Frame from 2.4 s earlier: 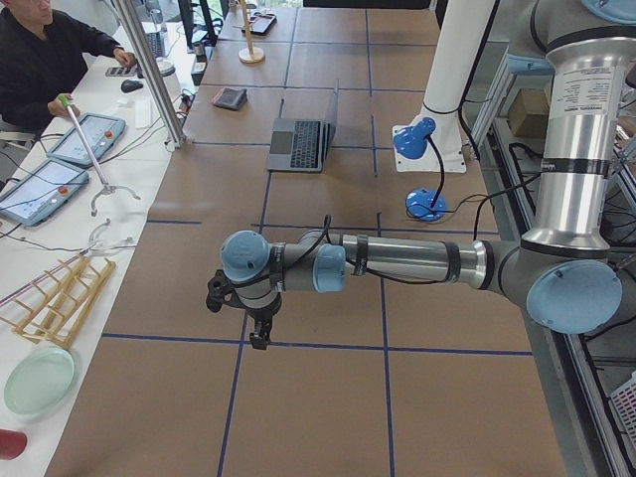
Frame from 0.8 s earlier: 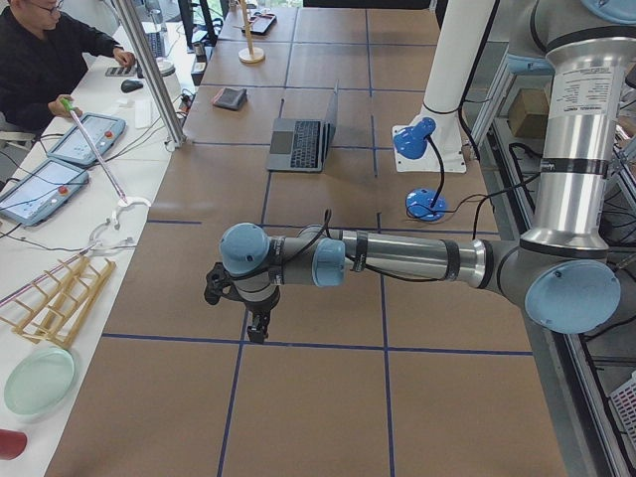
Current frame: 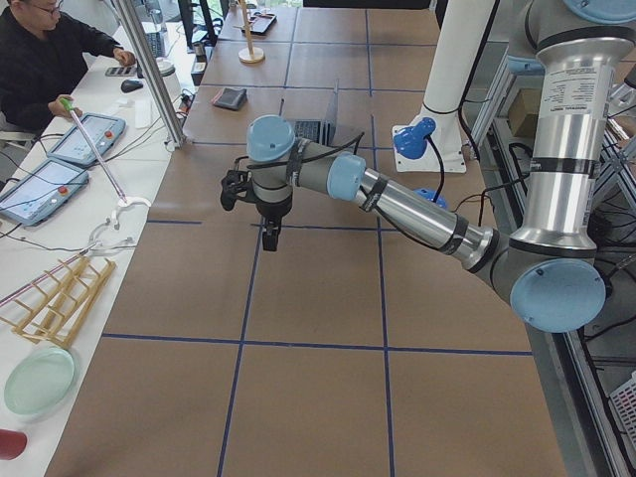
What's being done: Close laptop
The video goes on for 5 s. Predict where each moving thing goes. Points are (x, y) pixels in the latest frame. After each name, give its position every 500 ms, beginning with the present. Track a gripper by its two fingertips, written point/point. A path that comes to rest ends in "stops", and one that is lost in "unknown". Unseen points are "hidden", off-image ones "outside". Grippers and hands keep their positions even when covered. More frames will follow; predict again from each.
robot's left gripper: (272, 249)/(279, 218) (299, 190)/(301, 163) (315, 141)/(315, 130) (330, 119)/(330, 119) (338, 117)/(338, 117) (347, 114)/(347, 114) (358, 115)/(358, 115) (357, 120)/(357, 120) (353, 121)/(353, 121) (344, 121)/(344, 121) (329, 119)/(329, 119)
robot's right gripper: (324, 0)/outside outside outside (328, 1)/outside (336, 24)/(336, 24) (346, 54)/(346, 54) (357, 78)/(357, 78) (360, 93)/(360, 93) (358, 99)/(358, 99) (351, 99)/(351, 99) (338, 98)/(338, 98)

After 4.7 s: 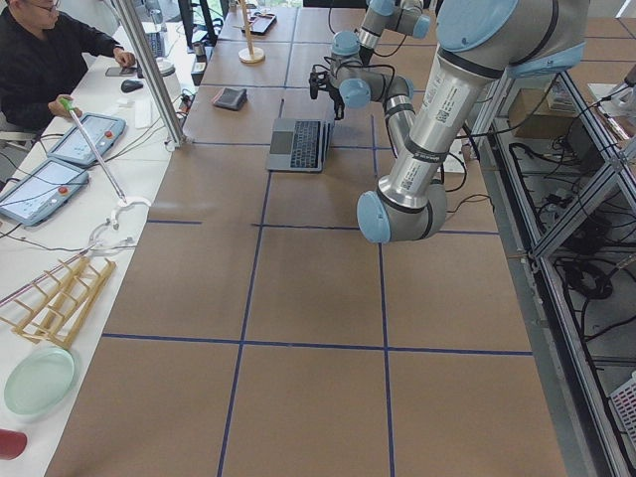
robot's left gripper: (338, 120)/(338, 120) (322, 119)/(322, 118) (311, 121)/(311, 121) (305, 124)/(305, 123) (292, 131)/(292, 130) (285, 136)/(285, 136) (282, 139)/(282, 139) (278, 146)/(278, 146) (277, 154)/(277, 154) (277, 153)/(277, 153) (268, 156)/(268, 142)
robot's right gripper: (345, 99)/(345, 99) (333, 96)/(333, 96) (318, 98)/(318, 98) (301, 100)/(301, 100) (291, 104)/(291, 104) (285, 110)/(285, 110) (278, 117)/(278, 117) (274, 115)/(274, 115) (271, 109)/(271, 109) (272, 103)/(272, 103) (280, 86)/(282, 84)

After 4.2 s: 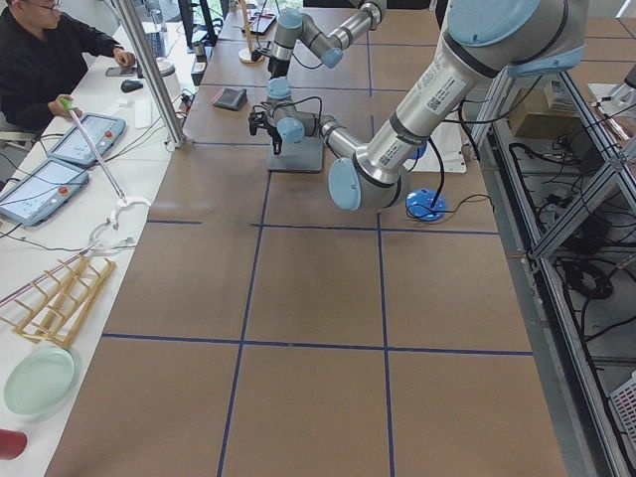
robot's left gripper: (277, 154)/(277, 154) (275, 153)/(275, 149) (263, 160)/(262, 141) (250, 179)/(252, 157) (250, 219)/(258, 195) (253, 296)/(262, 265) (275, 347)/(279, 311) (277, 353)/(281, 316) (275, 352)/(280, 316) stops
robot's right gripper: (271, 107)/(271, 107) (274, 99)/(275, 98) (286, 78)/(288, 74) (307, 57)/(306, 47) (318, 30)/(315, 20) (322, 16)/(320, 8) (325, 17)/(324, 9) (328, 14)/(328, 6) (330, 11)/(332, 4) stops

